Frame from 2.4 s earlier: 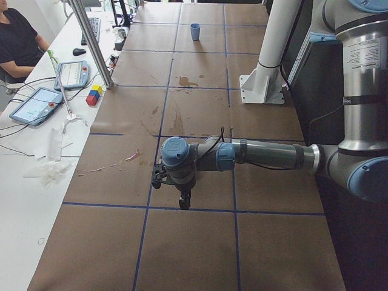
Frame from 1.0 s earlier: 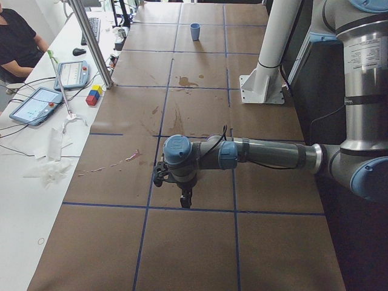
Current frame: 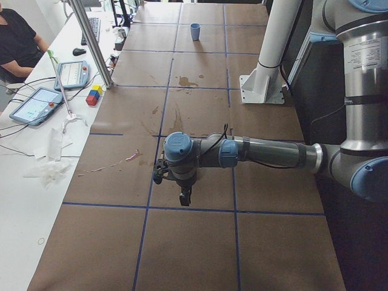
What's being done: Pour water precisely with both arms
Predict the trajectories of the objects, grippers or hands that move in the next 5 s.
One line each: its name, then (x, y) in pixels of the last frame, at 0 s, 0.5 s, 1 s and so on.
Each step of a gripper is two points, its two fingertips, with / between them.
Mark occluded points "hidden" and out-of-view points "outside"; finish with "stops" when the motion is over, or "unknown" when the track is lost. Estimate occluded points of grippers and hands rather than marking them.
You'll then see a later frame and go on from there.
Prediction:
robot's left gripper: (188, 201)/(191, 180) (186, 188)/(188, 169) (187, 182)/(190, 164) (188, 180)/(189, 163) (187, 177)/(187, 161) (189, 175)/(189, 164) (187, 165)/(187, 164) (182, 141)/(182, 141) (189, 113)/(189, 113) (194, 98)/(194, 97) (195, 92)/(195, 91)

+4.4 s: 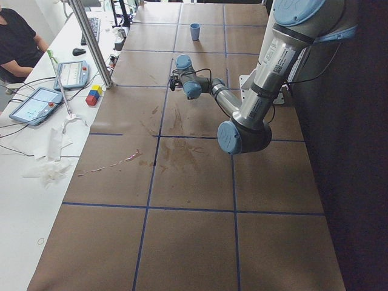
robot's left gripper: (193, 99)/(193, 99) (195, 92)/(195, 92) (194, 90)/(194, 90) (194, 91)/(195, 90) (193, 89)/(194, 82) (193, 86)/(194, 76) (194, 90)/(195, 80) (195, 92)/(195, 82) (194, 93)/(195, 82) (192, 94)/(193, 81) (191, 93)/(191, 81)
robot's right gripper: (206, 3)/outside (206, 4)/(204, 1) (206, 4)/(204, 1) (206, 4)/(204, 1) (206, 6)/(203, 3) (206, 10)/(204, 7) (207, 14)/(204, 11) (204, 20)/(202, 16) (206, 27)/(204, 22) (206, 30)/(205, 25) (205, 31)/(204, 25)

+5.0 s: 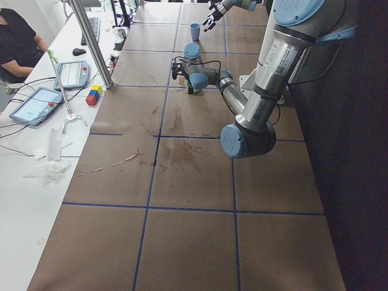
robot's right gripper: (205, 31)/(204, 25) (204, 30)/(203, 24) (203, 30)/(202, 23) (201, 31)/(201, 24) (200, 33)/(199, 27) (199, 34)/(199, 28) (199, 36)/(199, 30) (199, 36)/(199, 30) stops

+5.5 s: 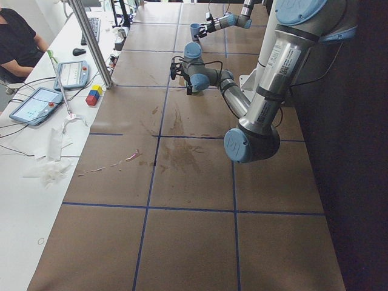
blue cup: (195, 32) (195, 32) (194, 33) (192, 34) (190, 35) (190, 40) (191, 46) hidden hidden hidden hidden
robot's right gripper: (195, 36)/(195, 30) (194, 37)/(194, 30) (193, 36)/(194, 30) (192, 34)/(192, 28) (190, 37)/(189, 30) (189, 46)/(188, 40) (191, 54)/(189, 47) (195, 60)/(193, 52) (195, 66)/(193, 57) (195, 68)/(192, 58) (194, 69)/(191, 58)

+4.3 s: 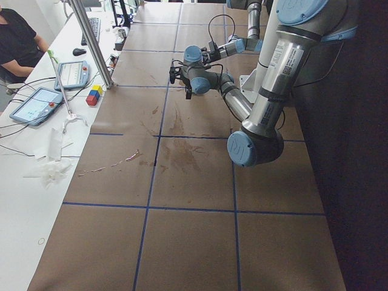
robot's right gripper: (195, 67)/(193, 57) (194, 68)/(192, 58) (194, 69)/(191, 58) (194, 69)/(191, 58) (194, 69)/(190, 58) (194, 69)/(190, 58) (193, 68)/(190, 58) (193, 68)/(190, 57) (193, 67)/(191, 56) (192, 63)/(191, 53) (192, 53)/(191, 46)

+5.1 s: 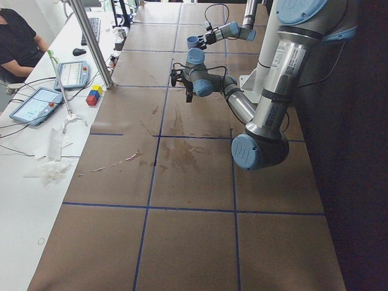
blue cup: (193, 44) (193, 34) (193, 25) (193, 26) (192, 29) stops
robot's right gripper: (192, 50)/(191, 44) (191, 36)/(191, 31) (193, 28)/(193, 23) (192, 30)/(192, 25) (191, 33)/(192, 28) (190, 32)/(191, 27) (189, 31)/(190, 26) (189, 32)/(190, 27) (189, 32)/(190, 27) (190, 32)/(191, 26) (191, 30)/(192, 24)

